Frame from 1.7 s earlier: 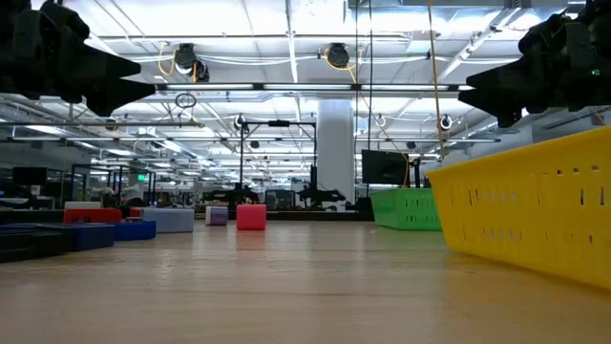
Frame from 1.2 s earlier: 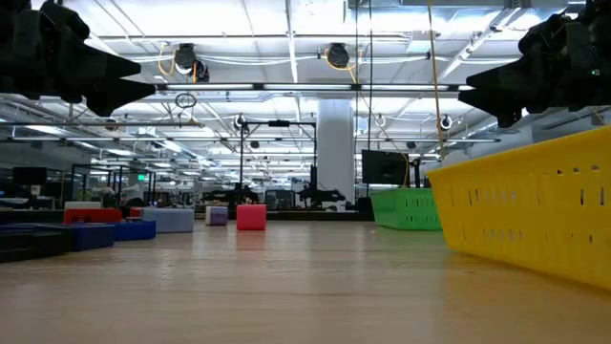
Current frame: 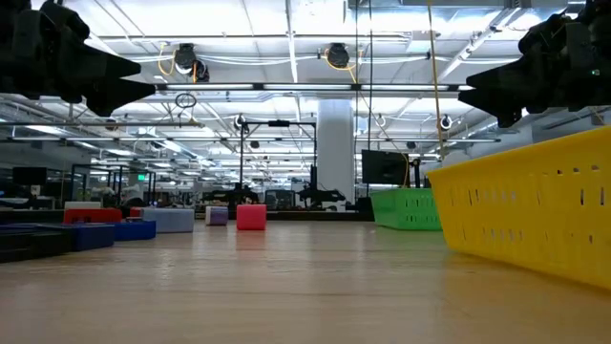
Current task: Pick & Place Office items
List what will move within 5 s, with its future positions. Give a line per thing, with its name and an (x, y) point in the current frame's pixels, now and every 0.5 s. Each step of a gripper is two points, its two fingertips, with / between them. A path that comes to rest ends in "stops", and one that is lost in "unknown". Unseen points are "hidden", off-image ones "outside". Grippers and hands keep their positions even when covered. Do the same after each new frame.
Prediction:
red wall charger: (146, 217) (146, 217) (146, 217) (146, 217) (146, 217) (146, 217) (155, 217) (180, 218) (187, 217) (192, 213) (194, 211)
robot's left gripper: (155, 88)/(140, 69) (156, 78)/(147, 55) (153, 80)/(155, 55) (148, 139)/(163, 124) (140, 188)/(160, 183) (144, 199)/(163, 199) (138, 208)/(165, 207) (155, 211)/(177, 211) (189, 192)/(189, 196) (195, 213)/(174, 228) (197, 216)/(193, 226)

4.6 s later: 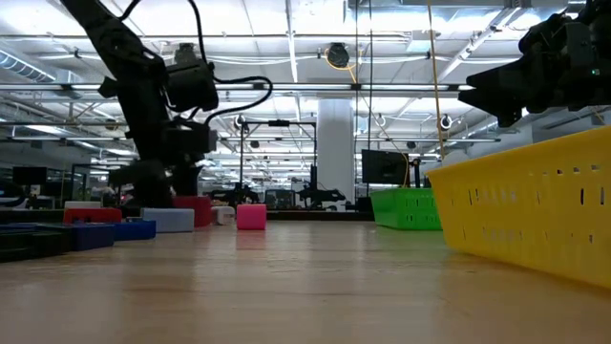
red wall charger: (193, 211) (194, 211) (194, 211) (196, 202) (221, 161) (268, 107) (295, 114) (320, 136) (317, 139) (318, 140) (331, 136)
robot's left gripper: (195, 217)/(175, 232) (196, 216)/(193, 226) (197, 217)/(193, 225) (195, 219)/(194, 222) (234, 159)/(234, 159) (278, 118)/(277, 112) (305, 119)/(306, 112) (327, 146)/(328, 142) (322, 152)/(323, 149) stops
robot's right gripper: (471, 97)/(463, 108) (471, 97)/(463, 108) (471, 97)/(463, 108) (471, 97)/(463, 108) (470, 96)/(463, 107) (469, 52)/(461, 71) (451, 71)/(450, 88) (399, 105)/(402, 115) (333, 112)/(338, 121) (323, 128)/(330, 138) (325, 130)/(327, 134)

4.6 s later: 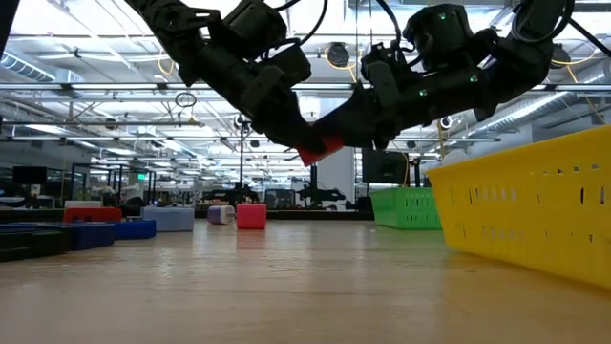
red wall charger: (318, 140) (334, 135) (349, 131) (372, 141) (405, 172) hidden hidden hidden hidden hidden hidden
purple and white charger: (221, 215) (221, 215) (221, 215) (221, 215) (221, 215) (221, 215) (221, 215) (221, 215) (221, 215) (221, 215) (239, 180)
robot's left gripper: (323, 152)/(323, 149) (323, 151)/(324, 146) (296, 75)/(292, 62) (252, 101)/(250, 92) (244, 116)/(246, 108) (244, 117)/(246, 108) (237, 132)/(241, 124) (212, 183)/(223, 180) (225, 206)/(222, 215) (227, 220)/(222, 227) (224, 223)/(223, 226)
robot's right gripper: (324, 128)/(329, 137) (327, 133)/(328, 137) (342, 110)/(343, 114) (384, 116)/(387, 116) (407, 162)/(408, 157) (399, 173)/(401, 161) (381, 117)/(387, 116) (376, 68)/(375, 77) (378, 59)/(374, 73) (374, 55)/(371, 72) (354, 88)/(354, 103)

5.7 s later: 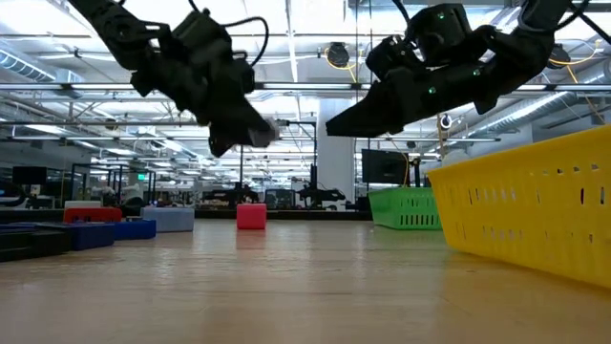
purple and white charger: (264, 132) (272, 106) (271, 94) (273, 95) (296, 97) (357, 116) (394, 160) hidden hidden hidden hidden
robot's left gripper: (268, 139)/(268, 126) (276, 118)/(276, 101) (277, 106)/(275, 86) (276, 107)/(274, 85) (278, 88)/(273, 62) (276, 100)/(281, 84) (276, 101)/(281, 86) (276, 101)/(281, 86) (276, 101)/(281, 86) (276, 101)/(281, 86) (271, 114)/(275, 93)
robot's right gripper: (333, 124)/(332, 128) (301, 107)/(301, 101) (281, 97)/(281, 89) (282, 98)/(281, 94) (303, 93)/(302, 94) (368, 98)/(369, 98) (406, 162)/(408, 161) (410, 188)/(411, 187) (401, 187)/(403, 185) (384, 106)/(389, 112) (396, 49)/(394, 59)

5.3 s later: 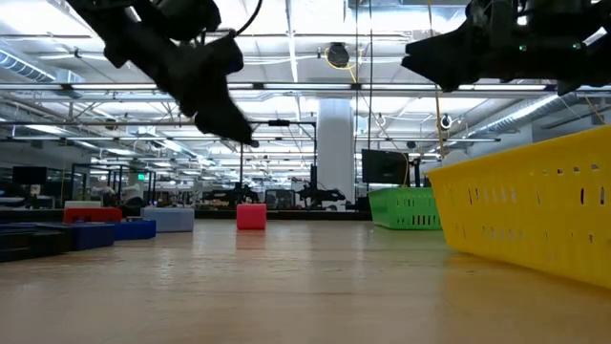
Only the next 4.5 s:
pink cube charger: (251, 217) (251, 217) (255, 217) (260, 213) (300, 149) (311, 121) (312, 105) (319, 97) (325, 89) (325, 88)
robot's left gripper: (251, 145)/(251, 136) (248, 192)/(253, 191) (258, 219)/(258, 223) (263, 220)/(263, 223) (314, 151)/(313, 141) (323, 111)/(317, 90) (320, 122)/(315, 102) (319, 129)/(316, 108) (330, 106)/(327, 82) (330, 105)/(326, 81)
robot's right gripper: (406, 46)/(402, 58) (405, 60)/(402, 71) (404, 65)/(401, 76) (396, 92)/(396, 101) (391, 107)/(391, 110) (335, 113)/(333, 101) (332, 113)/(326, 106) (332, 111)/(326, 104) (329, 105)/(324, 98) (328, 101)/(325, 96)

